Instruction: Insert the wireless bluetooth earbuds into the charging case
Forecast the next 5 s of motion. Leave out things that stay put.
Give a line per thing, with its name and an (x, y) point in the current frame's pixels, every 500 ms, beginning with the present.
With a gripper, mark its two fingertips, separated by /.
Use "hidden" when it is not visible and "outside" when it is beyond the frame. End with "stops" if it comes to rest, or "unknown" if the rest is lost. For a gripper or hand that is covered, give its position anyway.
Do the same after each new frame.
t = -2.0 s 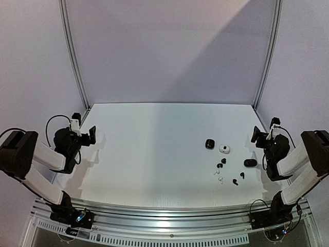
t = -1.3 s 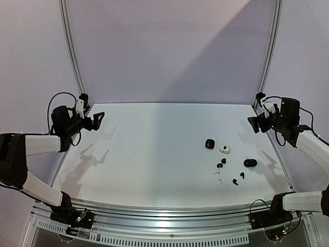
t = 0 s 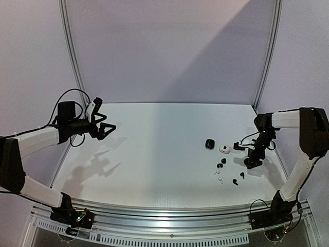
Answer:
black oval charging case: (250, 163) (250, 162) (250, 160) (228, 122) (166, 101) (134, 104) (132, 103) (133, 100) (132, 102) stops
robot's left gripper: (107, 117)/(116, 128) (107, 118)/(116, 129) (106, 117)/(116, 127) (109, 101)/(116, 104) (136, 89)/(139, 96) (140, 101)/(142, 105) (140, 104)/(141, 106) (135, 97)/(134, 101) (133, 99)/(132, 103) (132, 99)/(130, 103) (132, 98)/(130, 105)
robot's right gripper: (249, 168)/(249, 156) (250, 167)/(251, 158) (249, 165)/(250, 160) (228, 121)/(230, 111) (158, 109)/(161, 98) (136, 110)/(139, 99) (134, 113)/(143, 91) (150, 97)/(161, 77) (142, 107)/(147, 98) (134, 107)/(136, 101) (135, 109)/(136, 106)

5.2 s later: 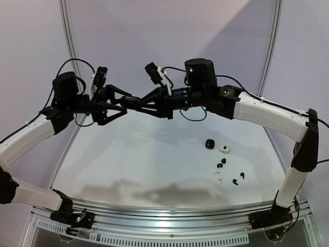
black oval charging case: (131, 103) (132, 96) (131, 94) (131, 98) (132, 102) (132, 101) (131, 105) (130, 110) (131, 118) (131, 130) (131, 130)
robot's left gripper: (131, 97)/(126, 111) (128, 101)/(126, 109) (131, 100)/(128, 108) (131, 99)/(129, 103) (131, 101)/(130, 106) (131, 102)/(131, 108) (126, 100)/(127, 107) (125, 108)/(128, 110) (130, 99)/(130, 105) (130, 128)/(129, 134) (130, 126)/(129, 133)
robot's right gripper: (136, 108)/(137, 105) (136, 102)/(137, 98) (135, 100)/(137, 96) (135, 104)/(137, 100) (134, 104)/(139, 96) (135, 104)/(139, 98) (138, 104)/(147, 95) (135, 95)/(145, 88) (136, 106)/(146, 95) (133, 129)/(136, 112) (132, 134)/(134, 126)

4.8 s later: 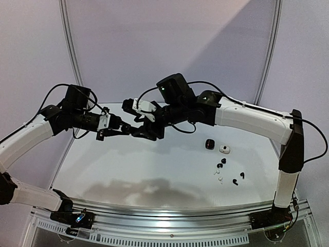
black oval charging case: (131, 131) (131, 130) (136, 122) (138, 69) (136, 68) (135, 70) (135, 72) (138, 89) (138, 96) (137, 101) (136, 98)
robot's left gripper: (130, 127)/(129, 134) (130, 127)/(129, 133) (129, 105)/(130, 131) (119, 77)/(118, 93) (129, 71)/(125, 83) (134, 72)/(132, 78) (134, 73)/(133, 79) (135, 88)/(136, 95) (134, 96)/(135, 103) (134, 99)/(134, 106) (127, 88)/(129, 107)
robot's right gripper: (132, 136)/(135, 122) (132, 134)/(133, 127) (136, 127)/(138, 122) (140, 74)/(142, 70) (137, 73)/(139, 69) (136, 75)/(138, 71) (135, 78)/(138, 69) (136, 101)/(145, 83) (136, 105)/(144, 88) (138, 105)/(140, 99) (137, 104)/(140, 98)

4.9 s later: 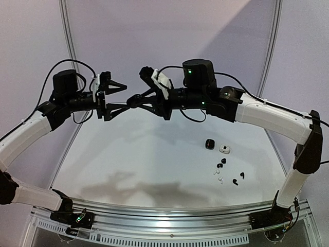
black oval charging case: (135, 101) (138, 73) (137, 73) (136, 76) (136, 79) (141, 91) (142, 99) (141, 99) (139, 95) (138, 96) (138, 99)
robot's left gripper: (127, 88)/(129, 107) (128, 84)/(127, 99) (134, 80)/(133, 89) (135, 78)/(134, 86) (135, 80)/(134, 85) (139, 92)/(139, 98) (140, 101)/(140, 107) (139, 95)/(138, 107) (138, 94)/(136, 104) (136, 96)/(135, 101) (137, 97)/(136, 103)
robot's right gripper: (137, 104)/(140, 98) (141, 76)/(144, 72) (140, 77)/(142, 72) (138, 81)/(140, 76) (138, 81)/(140, 76) (141, 102)/(148, 88) (144, 106)/(146, 100) (141, 102)/(143, 96) (140, 100)/(141, 94) (140, 100)/(141, 94) (140, 101)/(145, 89)

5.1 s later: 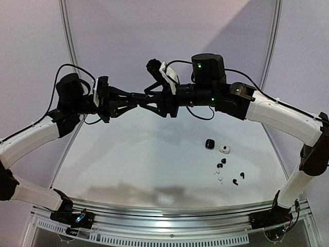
black oval charging case: (138, 99) (139, 101) (140, 103) (140, 104) (140, 106) (140, 109) stops
robot's left gripper: (137, 98)/(136, 105) (137, 104)/(137, 111) (137, 105)/(136, 111) (137, 106)/(136, 112) (137, 108)/(136, 113) (138, 111)/(137, 116) (137, 111)/(137, 116) stops
robot's right gripper: (140, 103)/(146, 91) (140, 99)/(146, 88) (140, 98)/(145, 89) (139, 102)/(144, 92) (136, 101)/(142, 90) (160, 73)/(171, 69) (214, 120)/(222, 120) (220, 142)/(227, 142) (221, 154)/(226, 154) (227, 154)/(229, 154) (228, 159)/(228, 159)

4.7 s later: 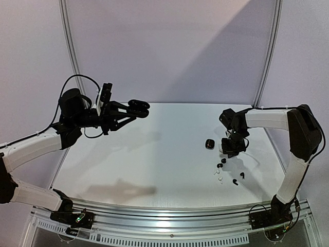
round black earbud: (224, 161) (223, 161) (221, 161) (216, 160) (211, 159) (207, 158) (205, 158) stops
robot's right gripper: (229, 156)/(229, 156) (227, 160)/(227, 160) (225, 162)/(225, 162) (222, 163)/(222, 163) (217, 162)/(217, 162) (208, 160)/(208, 160) (204, 161)/(204, 161) (199, 142)/(206, 141) (201, 145)/(204, 140) (206, 155)/(206, 152) (205, 157)/(206, 153)

